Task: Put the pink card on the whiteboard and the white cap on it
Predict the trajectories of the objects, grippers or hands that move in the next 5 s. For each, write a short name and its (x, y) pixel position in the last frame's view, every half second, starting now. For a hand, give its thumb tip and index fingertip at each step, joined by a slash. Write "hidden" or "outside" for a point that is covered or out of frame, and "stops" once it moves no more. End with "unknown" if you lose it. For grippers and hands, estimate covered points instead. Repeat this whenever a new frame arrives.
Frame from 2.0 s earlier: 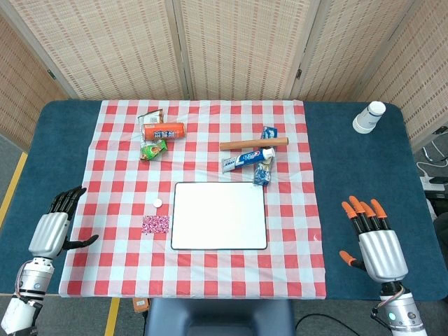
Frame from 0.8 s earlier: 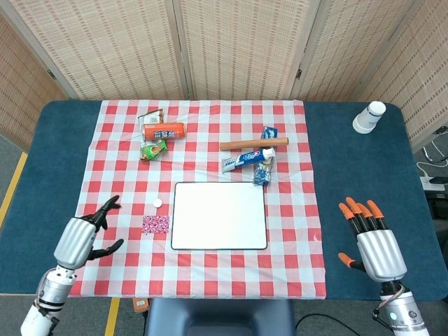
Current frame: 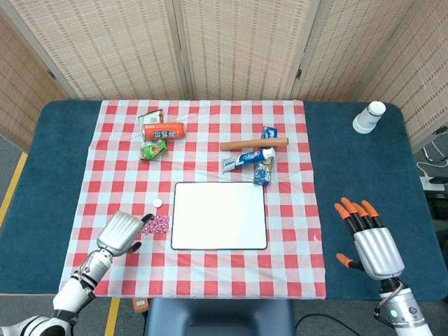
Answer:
pink patterned card: (155, 224) (155, 224) (155, 224) (155, 224) (155, 224) (155, 224) (155, 224) (158, 223) (173, 217) (210, 216) (213, 214)
left robot hand: (140, 244)/(153, 216) (150, 239)/(160, 211) (151, 238)/(157, 211) (152, 239)/(156, 212) (151, 237)/(155, 211) (151, 237)/(155, 212) (151, 236)/(154, 213) (152, 233)/(155, 212) (166, 227)/(171, 206) (202, 226)/(207, 205) (207, 223)/(212, 201)
right robot hand: (337, 255)/(336, 204) (338, 253)/(337, 203) (338, 253)/(337, 202) (339, 252)/(338, 202) (338, 253)/(338, 202) (339, 252)/(338, 202) (339, 251)/(338, 201) (339, 251)/(339, 200) (340, 250)/(339, 200) (342, 250)/(342, 199) (344, 248)/(345, 197)

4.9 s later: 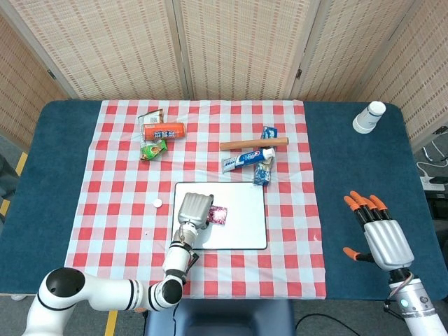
small white cap: (158, 203) (158, 203) hidden hidden hidden hidden (158, 203) (158, 203) (159, 202) (179, 204) (198, 209)
left robot hand: (207, 223)/(211, 202) (202, 220)/(206, 195) (175, 213)/(179, 193) (160, 209)/(163, 193) (160, 209)/(163, 194) (160, 210)/(163, 195) (159, 211)/(162, 197) (157, 209)/(159, 197) (157, 209)/(159, 196) (177, 210)/(180, 198) (197, 215)/(200, 202)
right robot hand: (344, 249)/(345, 197) (343, 248)/(344, 197) (342, 250)/(342, 199) (338, 251)/(336, 201) (338, 251)/(336, 200) (338, 251)/(336, 200) (337, 251)/(335, 200) (337, 251)/(335, 201) (337, 251)/(334, 201) (338, 251)/(336, 200) (340, 251)/(339, 200)

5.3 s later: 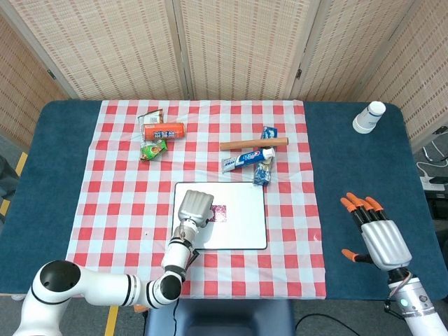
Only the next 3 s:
left robot hand: (207, 220)/(211, 207) (213, 219)/(218, 206) (214, 218)/(219, 205) (213, 217)/(219, 197) (197, 203)/(200, 181) (148, 210)/(143, 184) (85, 239)/(70, 200)

